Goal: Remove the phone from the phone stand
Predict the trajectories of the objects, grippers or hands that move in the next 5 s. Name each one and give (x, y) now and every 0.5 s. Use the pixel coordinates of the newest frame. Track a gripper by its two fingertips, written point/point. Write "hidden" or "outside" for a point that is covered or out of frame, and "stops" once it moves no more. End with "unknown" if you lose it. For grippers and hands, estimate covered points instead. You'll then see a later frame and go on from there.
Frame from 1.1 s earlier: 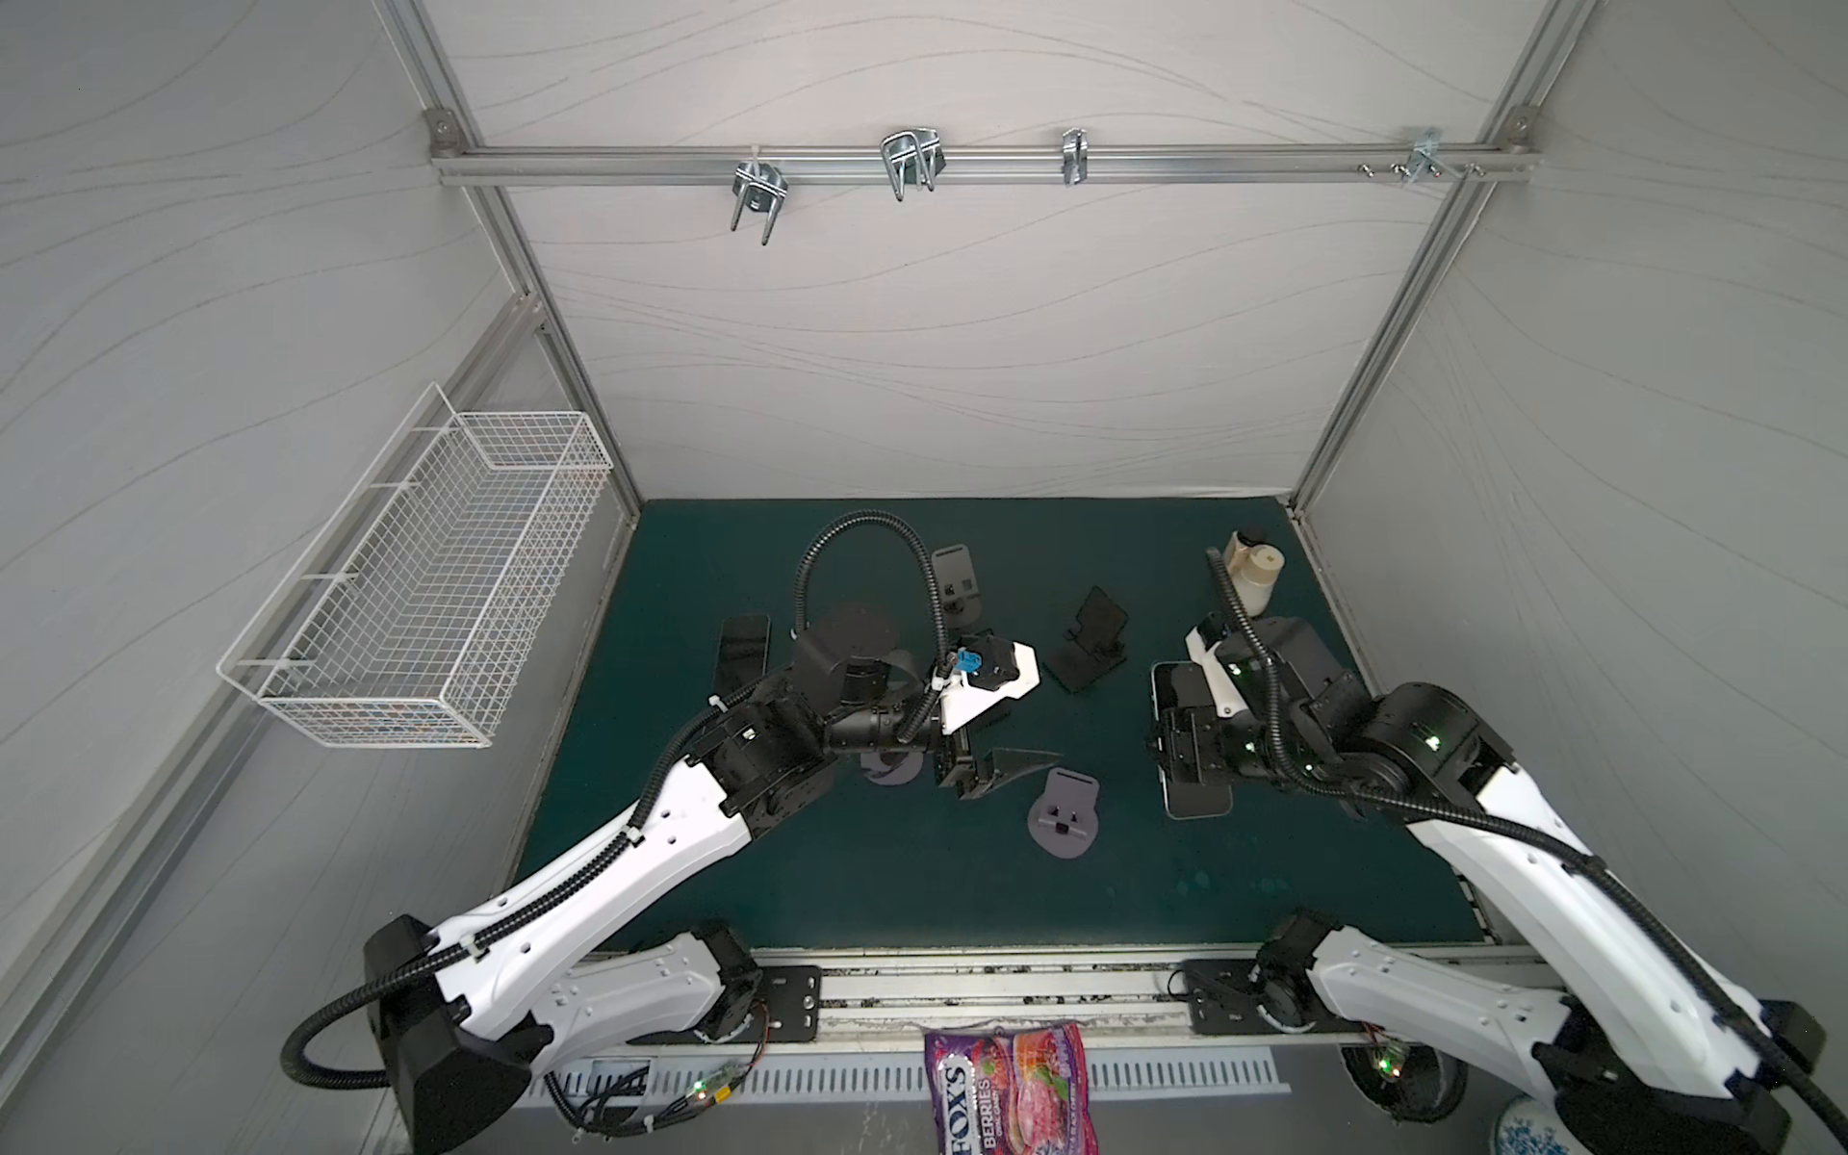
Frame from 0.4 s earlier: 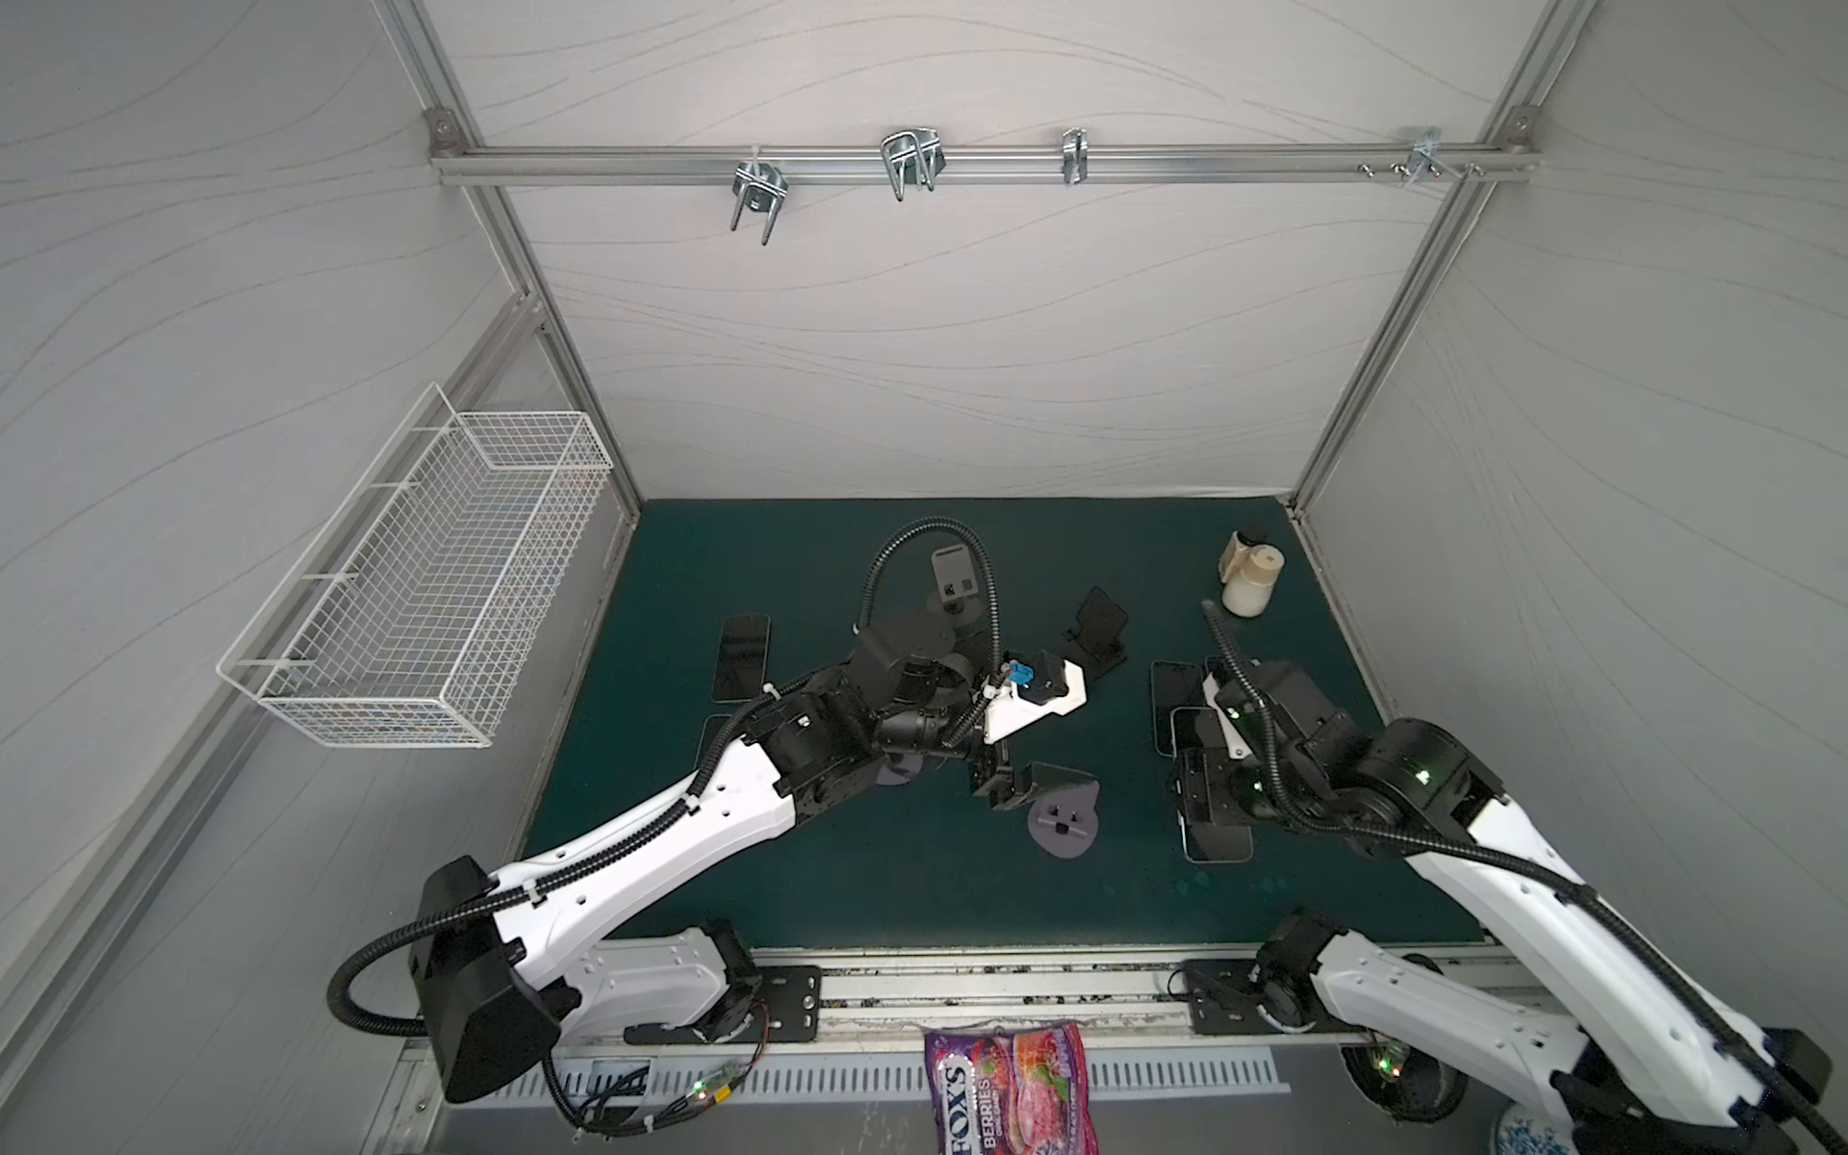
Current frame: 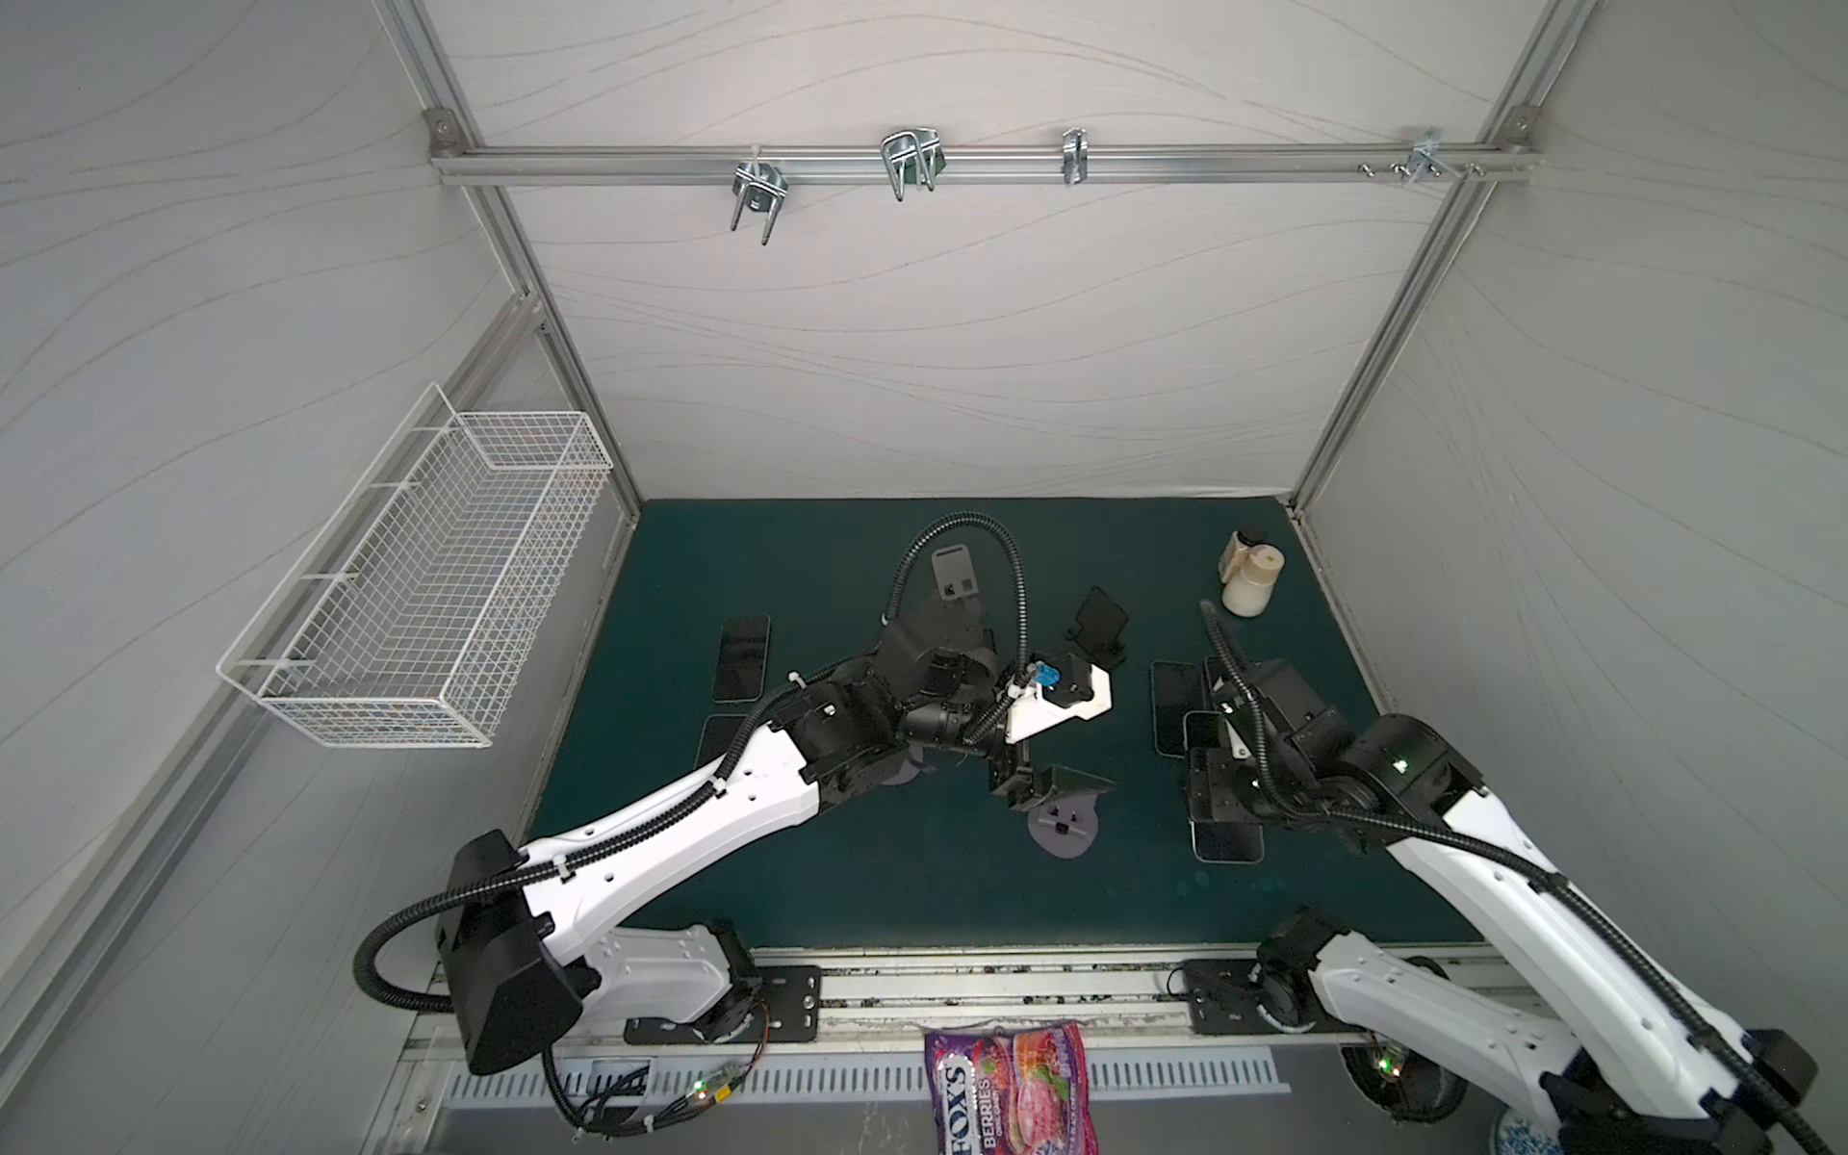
black smartphone: (1221, 788) (1219, 785) (1193, 780) (1183, 799) (1174, 819) stops
left gripper: (1115, 785)/(1109, 777) (1132, 811)/(1123, 803) (1120, 811)/(1115, 803) (1097, 823)/(1091, 815) (1073, 835)/(1067, 826) (1049, 844)/(1043, 835) (1032, 849)/(1026, 840) (1025, 849)/(1019, 840) (989, 762)/(974, 754) (853, 710)/(830, 707) (776, 684)/(748, 684)
right gripper: (1184, 783)/(1259, 783) (1181, 780)/(1253, 780) (1161, 771)/(1227, 774) (1153, 791)/(1218, 795) (1145, 810)/(1209, 816) (1142, 816)/(1207, 822) (1137, 819)/(1207, 825) (1132, 814)/(1207, 820) (1137, 795)/(1202, 801) (1155, 751)/(1209, 757) (1176, 710)/(1223, 714)

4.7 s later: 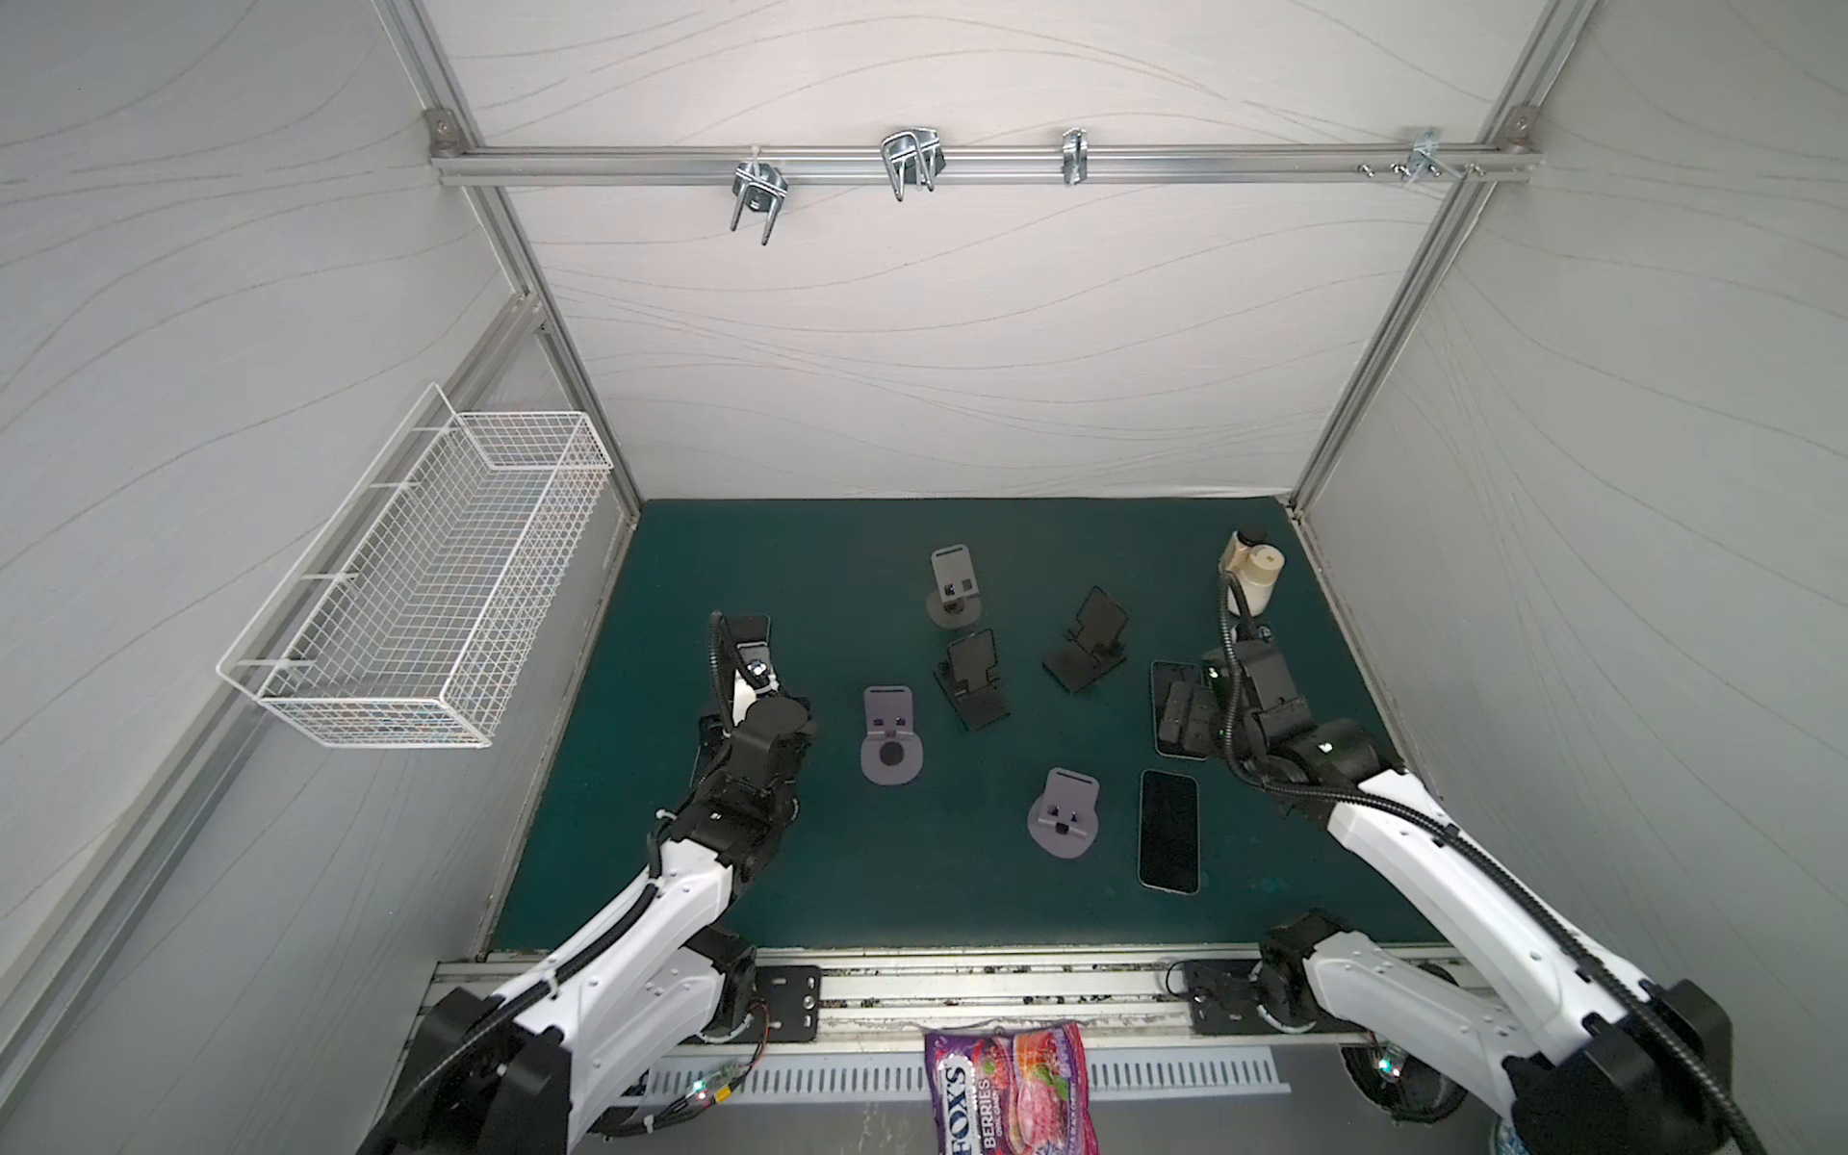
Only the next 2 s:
right gripper: (1164, 731)/(1213, 736) (1184, 696)/(1230, 699) (1172, 681)/(1219, 684) stops

